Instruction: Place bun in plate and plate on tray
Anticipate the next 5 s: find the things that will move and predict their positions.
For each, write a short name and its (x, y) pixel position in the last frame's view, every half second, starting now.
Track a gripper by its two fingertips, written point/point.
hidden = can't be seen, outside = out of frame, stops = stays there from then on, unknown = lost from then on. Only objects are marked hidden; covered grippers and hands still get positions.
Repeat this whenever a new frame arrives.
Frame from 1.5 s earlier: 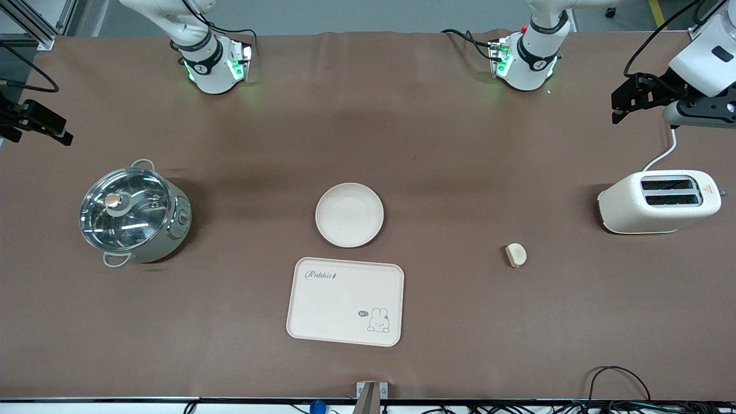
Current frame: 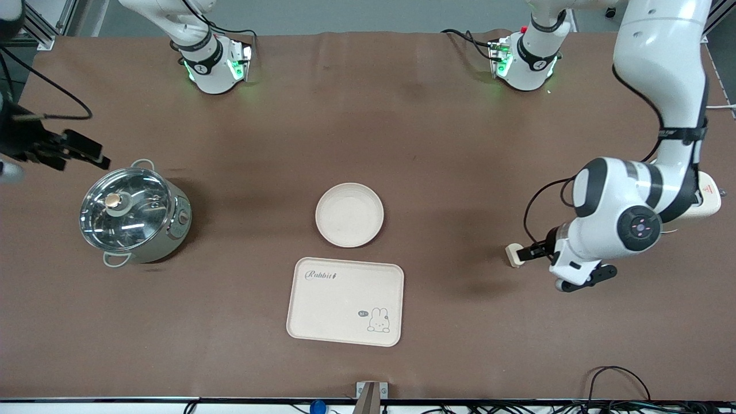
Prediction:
small cream bun: (516, 254) (516, 254) (516, 254) hidden hidden hidden hidden hidden (354, 224) (353, 236) (357, 266)
round cream plate: (350, 215) (350, 215) (350, 215) (350, 215) (350, 215) (350, 215) (350, 215) (350, 215) (350, 216) (351, 226) (356, 255)
robot's left gripper: (522, 254)/(553, 244) (506, 268)/(534, 256) (503, 267)/(526, 257) (502, 259)/(517, 254) (461, 249)/(469, 245) (380, 227)/(387, 223) (348, 226)/(360, 219) (345, 235)/(371, 220) (445, 248)/(480, 234) (585, 216)/(631, 208) (627, 145)/(680, 143)
robot's right gripper: (67, 167)/(107, 166) (106, 197)/(142, 196) (145, 211)/(178, 209) (173, 215)/(204, 212) (238, 214)/(266, 214) (290, 211)/(316, 211) (301, 210)/(326, 212) (304, 211)/(328, 212) (318, 214)/(321, 214) (321, 220)/(323, 220) (321, 260)/(323, 260)

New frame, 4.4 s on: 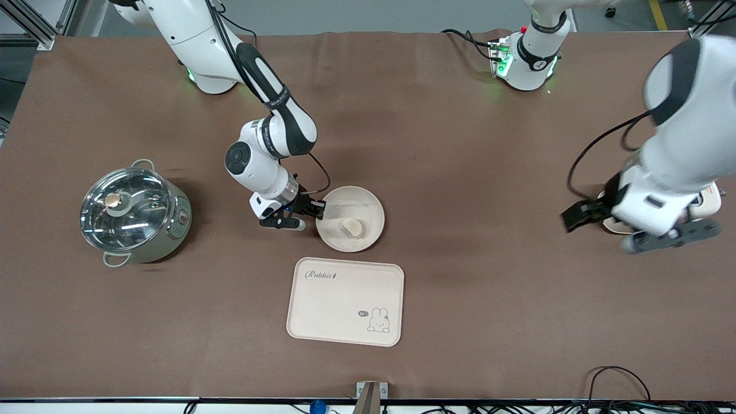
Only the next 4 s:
small cream bun: (351, 228) (358, 263) (353, 278) (347, 294) (342, 308) stops
round cream plate: (350, 219) (357, 252) (352, 268) (346, 284) (340, 299) stops
robot's left gripper: (564, 230)/(608, 221) (624, 157)/(678, 155) (620, 114)/(672, 113) stops
robot's right gripper: (319, 216)/(321, 217) (324, 248)/(325, 249) (316, 285)/(318, 285) (303, 294)/(304, 294) (310, 290)/(311, 291) (294, 292)/(312, 296) (210, 267)/(240, 270) (79, 197)/(121, 198) outside/(35, 137)

